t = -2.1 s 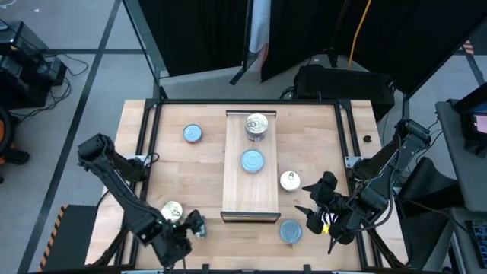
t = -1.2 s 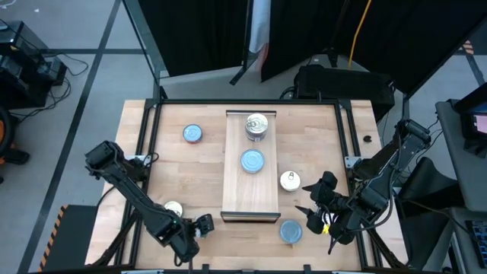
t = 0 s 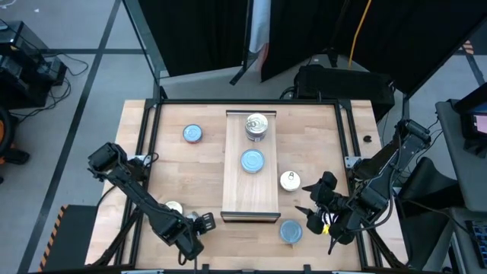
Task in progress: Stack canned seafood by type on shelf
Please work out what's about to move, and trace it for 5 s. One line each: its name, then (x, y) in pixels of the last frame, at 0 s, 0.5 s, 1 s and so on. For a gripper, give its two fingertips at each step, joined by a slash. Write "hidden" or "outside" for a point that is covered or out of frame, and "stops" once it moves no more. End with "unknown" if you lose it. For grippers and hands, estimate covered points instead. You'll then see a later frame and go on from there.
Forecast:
green-labelled can with blue end: (194, 221) (193, 218) (193, 216) (192, 216) (191, 216) (196, 212) (215, 186) (241, 154) (257, 157) stops
robot's left gripper: (204, 228)/(196, 230) (204, 225)/(196, 228) (204, 220)/(197, 225) (204, 216)/(194, 223) (201, 217)/(194, 222) (191, 219)/(185, 226) (214, 171)/(213, 183) (244, 140)/(246, 150) (255, 145)/(259, 151) stops
robot's right gripper: (296, 206)/(302, 189) (296, 206)/(302, 189) (296, 206)/(302, 189) (296, 206)/(302, 189) (295, 207)/(301, 189) (295, 206)/(301, 188) (289, 197)/(296, 179) (289, 197)/(295, 179) (291, 205)/(295, 186) (296, 214)/(299, 194) (299, 218)/(300, 197)

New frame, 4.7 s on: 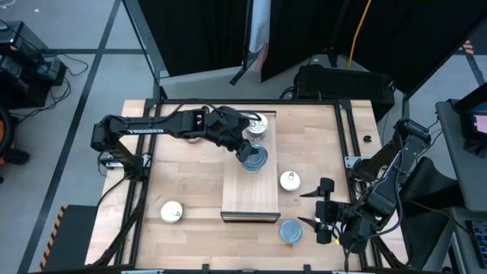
robot's left gripper: (253, 148)/(257, 152) (254, 149)/(258, 154) (251, 149)/(256, 154) (250, 147)/(256, 153) (248, 145)/(255, 152) (234, 145)/(237, 157) (216, 162)/(222, 176) (203, 158)/(210, 169) (199, 163)/(206, 174) stops
robot's right gripper: (298, 217)/(300, 197) (299, 218)/(301, 198) (300, 219)/(301, 199) (300, 220)/(301, 199) (300, 220)/(301, 199) (305, 218)/(308, 198) (306, 200)/(313, 187) (301, 181)/(304, 173) (299, 185)/(301, 181) stops

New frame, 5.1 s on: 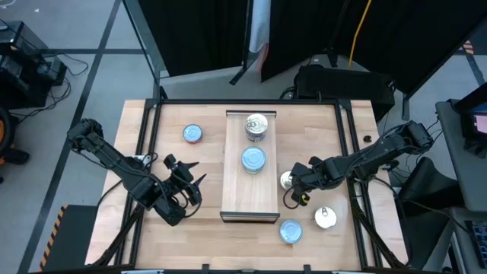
pink and blue can with silver pull-tab lid: (290, 181) (289, 181) (291, 181) (294, 184) (295, 183) hidden hidden hidden hidden (299, 186) (286, 156)
robot's right gripper: (299, 183)/(299, 183) (299, 184)/(299, 184) (303, 186)/(303, 186) (305, 189)/(305, 189) (310, 194)/(311, 194) (303, 192)/(300, 178) (297, 190)/(289, 174) (298, 190)/(291, 176) (296, 189)/(292, 179) (306, 189)/(304, 179) (286, 178)/(284, 166)

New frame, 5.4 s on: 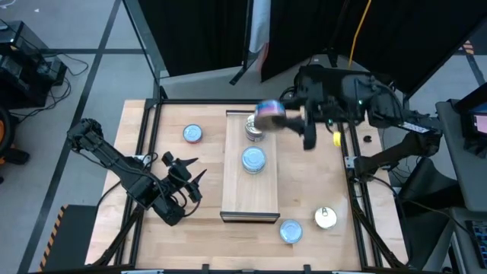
pink and blue can with silver pull-tab lid: (269, 116) (264, 116) (260, 116) (259, 120) (257, 121) (259, 120) (260, 119) (261, 119) (261, 119) (259, 120) (257, 120)
robot's right gripper: (272, 119)/(273, 107) (250, 110)/(254, 103) (265, 112)/(267, 108) (264, 114)/(264, 112) (259, 118)/(261, 116) (258, 117)/(262, 114) (258, 116)/(262, 110) (258, 118)/(262, 110) (257, 121)/(262, 110) stops

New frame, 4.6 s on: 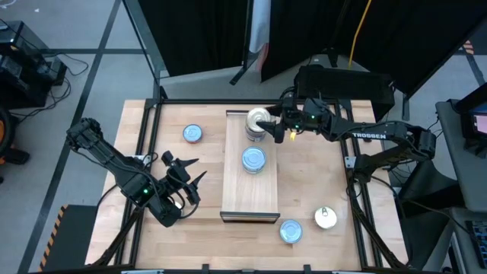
robot's left gripper: (199, 159)/(207, 170) (199, 159)/(207, 170) (185, 134)/(193, 142) (187, 126)/(188, 127) (187, 136)/(187, 136) (191, 139)/(191, 139) (188, 140)/(188, 140) (186, 139)/(186, 139) (185, 140)/(185, 140) (182, 145)/(182, 145) (183, 152)/(183, 152)
robot's right gripper: (256, 122)/(261, 109) (255, 121)/(261, 106) (292, 143)/(292, 126) (292, 167)/(293, 150) (293, 171)/(294, 153) stops

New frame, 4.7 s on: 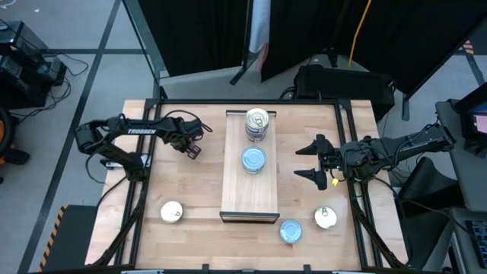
red-labelled can with blue end: hidden hidden (187, 141) (187, 141) (187, 142) hidden hidden hidden hidden (246, 180) (257, 195)
robot's left gripper: (183, 146)/(183, 146) (181, 153)/(181, 153) (184, 131)/(187, 142) (186, 126)/(182, 141) (188, 130)/(181, 144) (187, 133)/(181, 144) (184, 136)/(181, 142) (175, 148)/(175, 155) (207, 162)/(207, 170) (244, 178)/(245, 188) (253, 193)/(254, 202)

